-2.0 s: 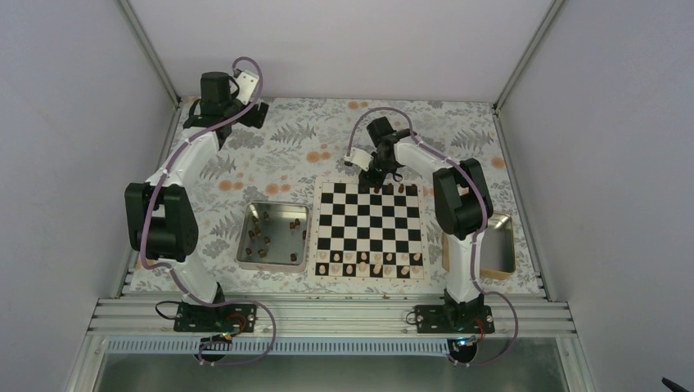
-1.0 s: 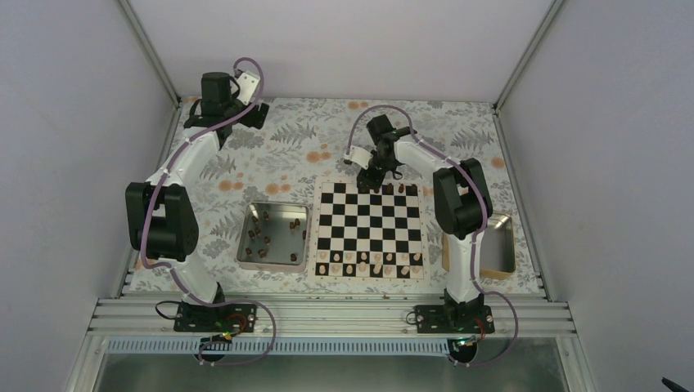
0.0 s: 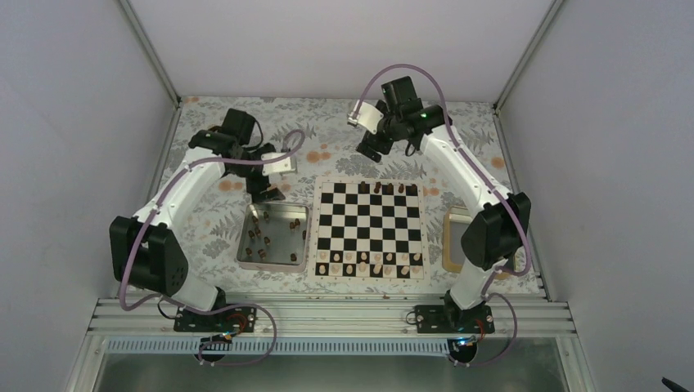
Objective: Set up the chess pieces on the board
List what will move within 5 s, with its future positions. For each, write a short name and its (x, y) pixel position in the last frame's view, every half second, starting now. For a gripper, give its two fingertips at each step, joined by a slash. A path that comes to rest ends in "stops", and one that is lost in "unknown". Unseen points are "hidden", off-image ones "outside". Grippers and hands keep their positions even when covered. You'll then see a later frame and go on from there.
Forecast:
robot's left gripper: (281, 166)/(284, 198) (302, 200)/(296, 229) (306, 212)/(302, 232) (304, 225)/(302, 241) (304, 223)/(302, 239) (306, 222)/(304, 236) (306, 224)/(304, 237) (306, 227)/(305, 237) (306, 230)/(306, 235) (302, 230)/(302, 234) (298, 205)/(298, 209)
robot's right gripper: (358, 150)/(372, 119) (374, 152)/(388, 122) stops

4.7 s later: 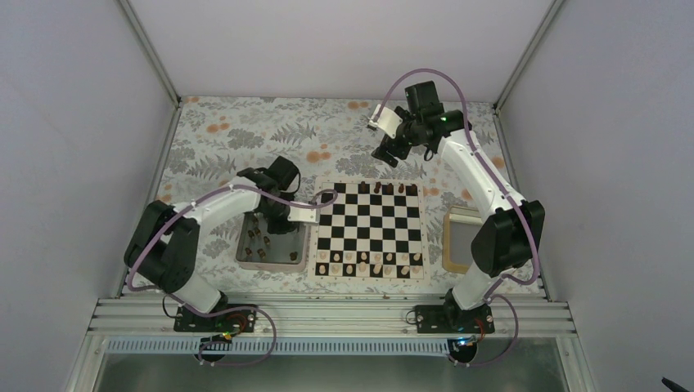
robot's left gripper: (296, 226)/(295, 230) (301, 195)/(300, 199) (327, 169)/(327, 173) (347, 174)/(347, 178) (351, 181)/(350, 185) (351, 186)/(350, 190) (352, 186)/(351, 191) (347, 188)/(345, 196) (325, 162)/(324, 171) (294, 174)/(294, 188) (279, 187)/(279, 206)
robot's right gripper: (374, 155)/(388, 125) (374, 157)/(388, 127) (381, 152)/(398, 123) (391, 147)/(410, 121) (391, 147)/(411, 121) (391, 147)/(411, 121) (391, 148)/(410, 122) (391, 149)/(410, 123) stops

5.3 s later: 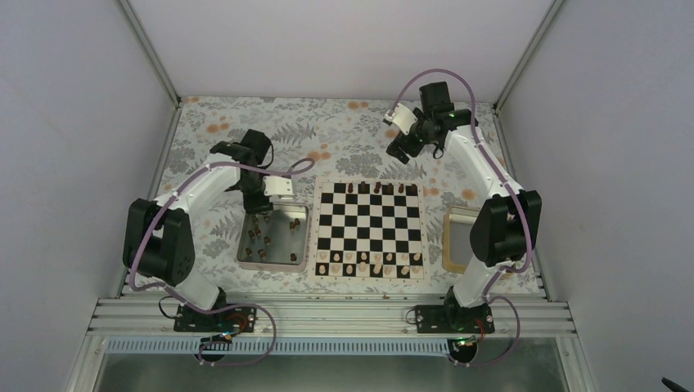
metal tray: (273, 235) (273, 235) (273, 235) (273, 235) (273, 232) (273, 225) (273, 216) stops
dark chess pawn: (256, 221) (256, 221) (256, 221) (256, 221) (256, 218) (257, 209) (259, 194) (259, 193) (259, 193) hidden hidden
dark chess pawn: (266, 239) (266, 239) (266, 239) (266, 239) (266, 236) (266, 228) (265, 215) stops
dark chess pawn: (257, 231) (257, 231) (257, 231) (257, 231) (258, 228) (259, 219) (260, 204) stops
robot's left gripper: (267, 196)/(268, 214) (266, 209)/(266, 218) (264, 212)/(265, 222) (264, 209)/(266, 219) (259, 207)/(261, 218) (257, 200)/(259, 211) (264, 180)/(266, 191) (264, 182)/(266, 193) (263, 183)/(264, 194) stops

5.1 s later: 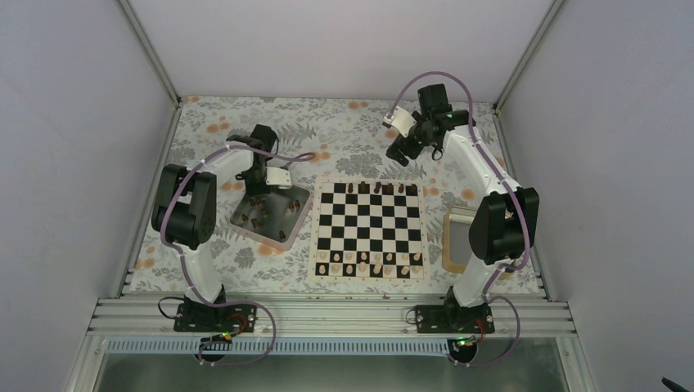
robot's left gripper: (259, 188)/(260, 195) (260, 190)/(260, 193) (278, 164)/(278, 167) (323, 163)/(322, 166) (332, 174)/(331, 177) (325, 195)/(324, 198) (329, 191)/(328, 194) (327, 194)/(326, 198) (326, 192)/(325, 199) (284, 178)/(284, 187) (266, 211)/(267, 219)

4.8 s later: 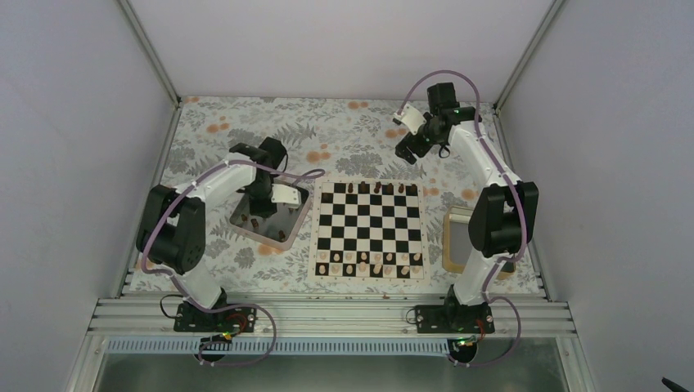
robot's left gripper: (267, 208)/(268, 216) (266, 207)/(267, 216) (261, 209)/(263, 217) (263, 211)/(263, 214) (271, 188)/(271, 190) (324, 174)/(324, 176) (343, 186)/(342, 188) (340, 194)/(339, 196) (339, 196)/(338, 199) (338, 192)/(336, 201) (309, 171)/(309, 181)

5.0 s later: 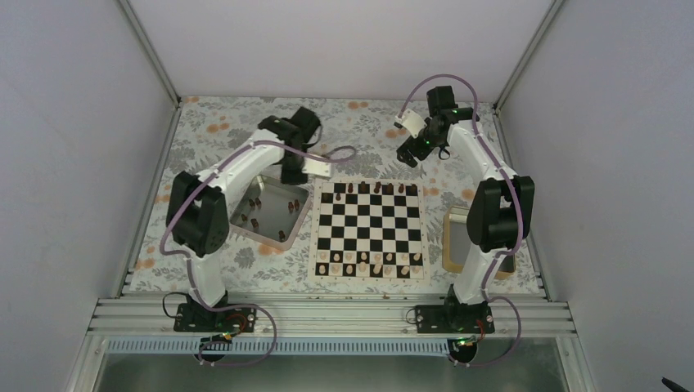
dark chess pawn: (258, 203) (258, 203) (258, 203) (258, 203) hidden hidden hidden hidden hidden (351, 198) (351, 198)
robot's left gripper: (301, 173)/(300, 183) (254, 194)/(256, 203) (254, 194)/(256, 203) (257, 194)/(258, 202) (258, 198)/(259, 201) (268, 185)/(269, 187) (322, 164)/(322, 167) (353, 186)/(352, 188) (353, 194)/(352, 196) stops

